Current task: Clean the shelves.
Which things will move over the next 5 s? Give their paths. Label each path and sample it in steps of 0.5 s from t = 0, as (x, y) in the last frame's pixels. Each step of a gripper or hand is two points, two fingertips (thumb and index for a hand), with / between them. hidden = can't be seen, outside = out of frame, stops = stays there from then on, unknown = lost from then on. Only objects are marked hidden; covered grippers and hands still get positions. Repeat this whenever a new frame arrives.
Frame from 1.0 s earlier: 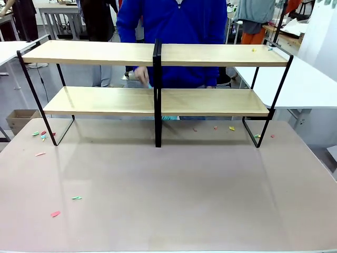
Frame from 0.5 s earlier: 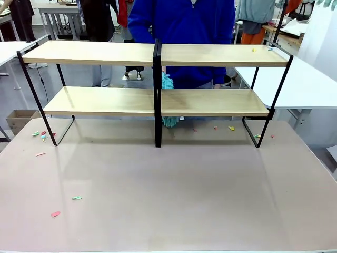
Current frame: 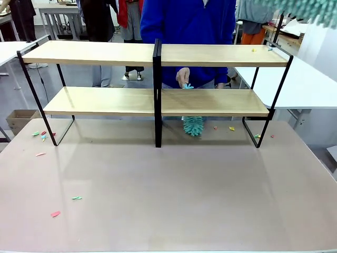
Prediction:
turquoise microfiber duster with long handle: (310, 7) (294, 17) (278, 27) (272, 35) (279, 43) (283, 33) (279, 34) (291, 39) (304, 13) hidden hidden
teal microfiber duster: (191, 109) (209, 107) (228, 105) (235, 101) (195, 99) (168, 113) hidden hidden hidden hidden (172, 117)
yellow paper scrap: (232, 128) (242, 129) (253, 129) (259, 128) stops
orange paper scrap: (215, 128) hidden hidden (258, 125) stops
hand on the left: (187, 82)/(182, 87) (202, 81)/(198, 86) (216, 79)/(214, 84) (220, 76)/(218, 81) (187, 77)/(184, 81) outside outside outside outside outside outside
hand on the right: (216, 93)/(219, 99) outside outside outside (226, 94)/(228, 100) outside (217, 117)/(220, 119) (219, 117)/(223, 120) (219, 117)/(222, 120) outside outside
robot's right gripper: outside (330, 29)/(325, 30) (305, 42)/(300, 44) (302, 45)/(297, 46) (309, 55)/(304, 56) (309, 43)/(303, 43) (303, 46)/(298, 46) outside outside outside outside

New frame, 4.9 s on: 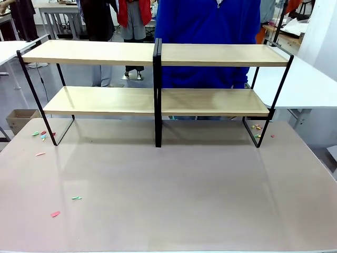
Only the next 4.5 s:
turquoise microfiber duster with long handle: hidden hidden hidden (293, 140) (275, 156) (259, 169) (255, 171) (250, 174) stops
robot's left gripper: outside outside (6, 71)/(4, 71) (21, 163)/(35, 173) (57, 144)/(64, 165) stops
robot's right gripper: outside outside outside outside (323, 191)/(324, 191) (316, 183)/(317, 179) (305, 149)/(305, 145) (304, 105)/(312, 88) (307, 111)/(332, 86) (303, 109)/(323, 87)

